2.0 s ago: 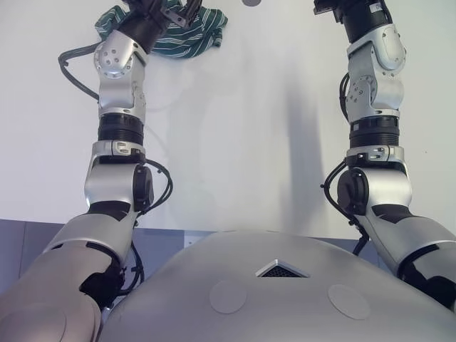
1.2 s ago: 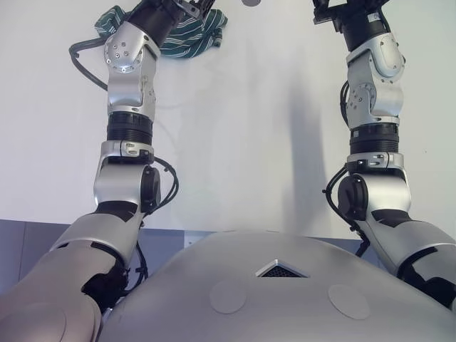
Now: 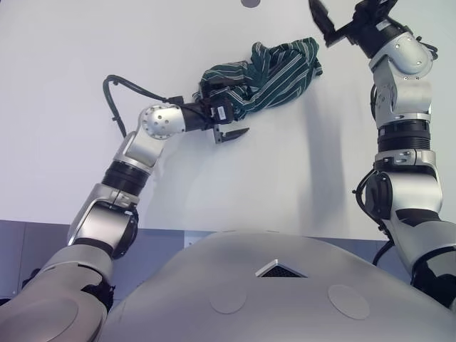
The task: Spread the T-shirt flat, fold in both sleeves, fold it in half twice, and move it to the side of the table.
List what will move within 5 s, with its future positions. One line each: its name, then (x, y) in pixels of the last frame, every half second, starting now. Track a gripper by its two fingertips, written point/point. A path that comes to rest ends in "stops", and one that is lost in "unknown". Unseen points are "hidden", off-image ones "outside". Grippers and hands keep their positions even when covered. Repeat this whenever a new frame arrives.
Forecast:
green striped T-shirt: (262, 77) (254, 100) (246, 124) (243, 136) (260, 105) (249, 87) (185, 68) (191, 66) stops
left gripper: (246, 81)/(249, 129) (231, 52)/(241, 100) (215, 23)/(234, 72) (211, 9)/(232, 60) (251, 54)/(255, 113) (194, 39)/(203, 96) (109, 17)/(141, 69) (109, 8)/(165, 39) (169, 41)/(197, 86) (168, 52)/(186, 83) (166, 63)/(175, 79)
right gripper: (372, 0)/(310, 0) (349, 0)/(295, 13) (326, 0)/(279, 26) (303, 4)/(265, 42) (281, 24)/(257, 69) (319, 39)/(291, 84) (332, 56)/(305, 97) (277, 42)/(257, 92) (251, 67)/(239, 111) (246, 69)/(238, 99) (242, 71)/(237, 86)

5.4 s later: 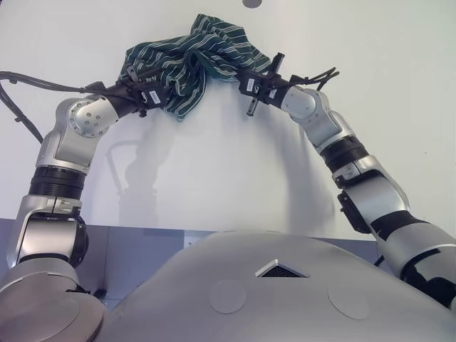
green striped T-shirt: (191, 66) (199, 58) (208, 45) (223, 11) (239, 4) (229, 11) (230, 143) (230, 143) (256, 155) (262, 158) (265, 157)
left gripper: (165, 72)/(167, 76) (142, 37)/(144, 41) (128, 16)/(131, 20) outside outside outside (180, 220)/(181, 225) (154, 126)/(155, 150) (156, 51)/(162, 63) (219, 17)/(226, 34) (250, 90)/(249, 105)
right gripper: (238, 72)/(237, 76) (268, 31)/(266, 35) (286, 6)/(284, 10) outside outside outside (301, 183)/(309, 207) (311, 102)/(309, 141) (315, 136)/(323, 175) (321, 72)/(307, 114) (339, 48)/(319, 84)

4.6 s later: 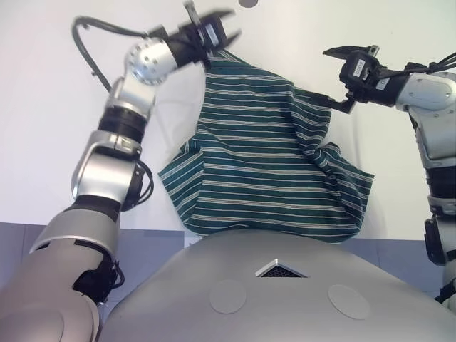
green striped T-shirt: (262, 158) (267, 155) (270, 151) (270, 151) (271, 148) (271, 142) (272, 136) (262, 146) (250, 153) stops
left gripper: (234, 11)/(241, 31) (250, 89)/(248, 104) (249, 85)/(245, 99) (249, 84)/(246, 99) (247, 81)/(245, 96) (245, 77)/(243, 91) (243, 72)/(241, 87) (220, 76)/(224, 92) (220, 66)/(223, 82) (211, 85)/(212, 100) (207, 76)/(211, 91)
right gripper: (323, 53)/(302, 96) (355, 36)/(331, 70) (381, 11)/(349, 40) (326, 38)/(306, 70) (317, 38)/(299, 66) (339, 21)/(315, 37) (360, 3)/(332, 9) (295, 89)/(289, 125) (285, 110)/(283, 144) (302, 80)/(291, 118) (303, 69)/(289, 109)

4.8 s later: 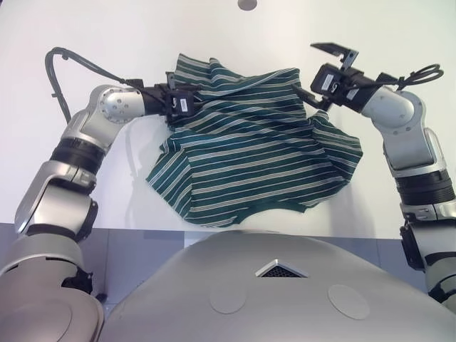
green striped T-shirt: (249, 145) (254, 158) (254, 162) (253, 147) (265, 140) (276, 158) (280, 170) (279, 169) (277, 170) (275, 170) (270, 166)
left gripper: (203, 88)/(204, 103) (213, 58)/(220, 72) (215, 54)/(223, 69) (213, 77)/(218, 92) (217, 80)/(221, 96) (214, 81)/(219, 98) (244, 84)/(246, 103) (273, 95)/(271, 112) (168, 73)/(172, 87) (237, 0)/(241, 20) (191, 5)/(196, 23)
right gripper: (310, 45)/(291, 85) (293, 104)/(286, 145) (286, 99)/(278, 143) (291, 39)/(272, 81) (300, 60)/(284, 95) (309, 100)/(305, 138) (294, 104)/(288, 142) (279, 119)/(276, 154) (279, 120)/(279, 154) (279, 118)/(276, 152) (277, 116)/(274, 151)

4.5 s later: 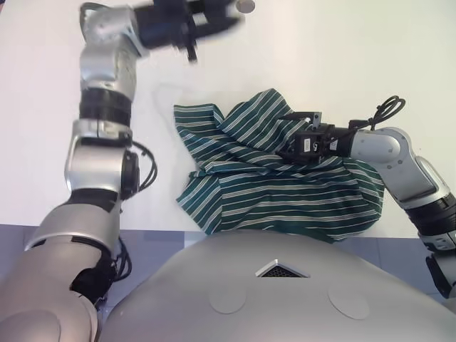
green striped T-shirt: (275, 170) (270, 166) (266, 161) (261, 157) (265, 143) (268, 129) (257, 127) (246, 125) (245, 125) (244, 126) (254, 120)
left gripper: (237, 0)/(241, 20) (191, 5)/(196, 23) (146, 10)/(152, 27) (100, 16)/(107, 30) (138, 19)/(146, 33) (175, 22)/(185, 37) (189, 60)/(197, 75) (202, 98)/(209, 113) (197, 93)/(204, 108) (194, 93)/(201, 109) (184, 73)/(193, 88)
right gripper: (279, 118)/(276, 152) (277, 116)/(274, 151) (275, 114)/(272, 149) (274, 113)/(271, 147) (287, 67)/(278, 105) (300, 21)/(285, 63) (326, 22)/(305, 63) (353, 23)/(324, 63) (352, 70)/(336, 107) (349, 71)/(334, 110) (323, 53)/(308, 89)

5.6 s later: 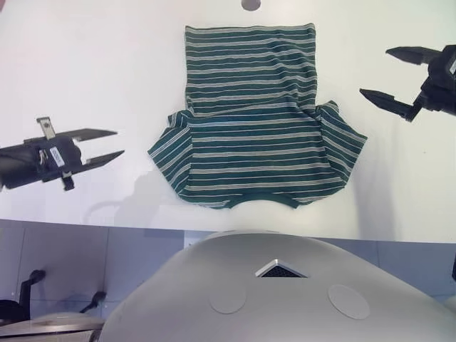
left gripper: (118, 133)/(125, 150) (137, 132)/(142, 164) (152, 145)/(154, 163) (156, 151)/(156, 156) (182, 138)/(183, 142) (188, 122)/(192, 129) (187, 105)/(194, 118) (185, 89)/(197, 107) (186, 88)/(198, 106) (187, 87)/(198, 105) (191, 88)/(201, 106)
right gripper: (385, 51)/(359, 90) (367, 66)/(344, 102) (358, 73)/(335, 109) (353, 76)/(331, 112) (353, 76)/(332, 111) (359, 90)/(340, 121) (366, 108)/(350, 135) (373, 127)/(359, 148) (363, 127)/(355, 141) (354, 126)/(351, 133) (320, 134)/(320, 138)

